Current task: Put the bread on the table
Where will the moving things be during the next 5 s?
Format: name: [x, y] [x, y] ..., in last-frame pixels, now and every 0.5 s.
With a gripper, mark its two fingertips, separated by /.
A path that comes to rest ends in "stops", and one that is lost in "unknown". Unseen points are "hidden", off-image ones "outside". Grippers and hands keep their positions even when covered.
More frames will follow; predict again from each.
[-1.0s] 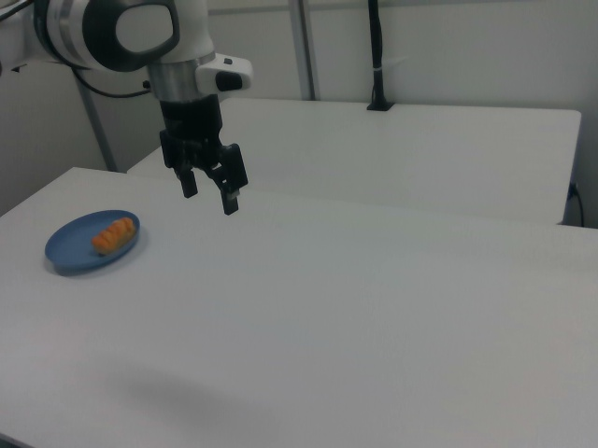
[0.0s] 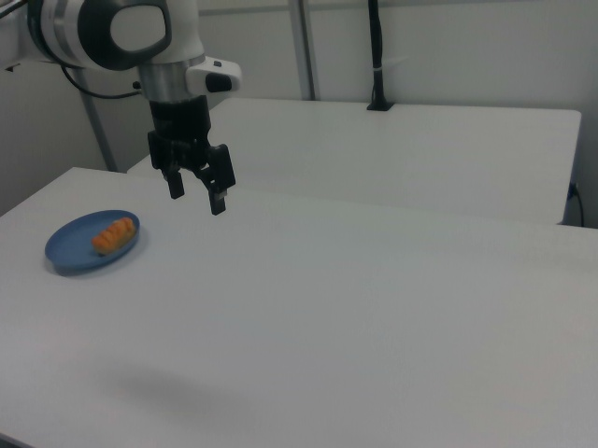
golden bread roll: [114, 236] [114, 236] [114, 236] [114, 236] [114, 236] [113, 235] [112, 235] [110, 224] [114, 201] [183, 211] [249, 222]
gripper: [218, 211]/[181, 197] [227, 212]/[190, 199] [188, 203]/[152, 194] [133, 192]/[103, 179] [109, 234]/[82, 223] [115, 236]/[90, 226] [120, 238]/[104, 232] [110, 234]/[107, 233] [112, 198]/[109, 197] [178, 181]/[175, 180] [251, 224]/[248, 224]

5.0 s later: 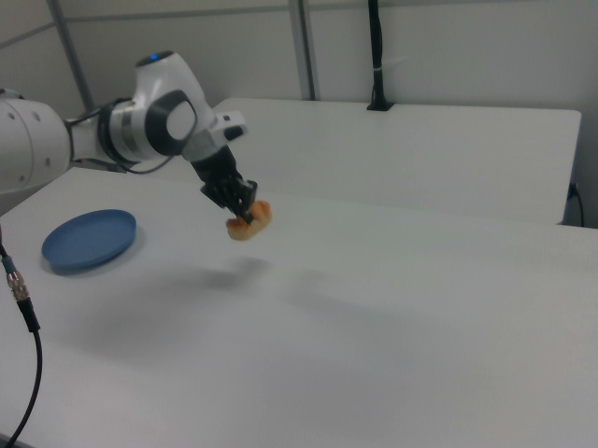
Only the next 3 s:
golden bread roll: [249, 220] [254, 250] [258, 269] [262, 270] [265, 272] stops
gripper: [250, 222]/[247, 222] [256, 264]/[253, 264] [265, 272]/[245, 271] [273, 273]/[240, 271] [275, 268]/[243, 266] [284, 241]/[251, 237] [266, 218]/[229, 206]

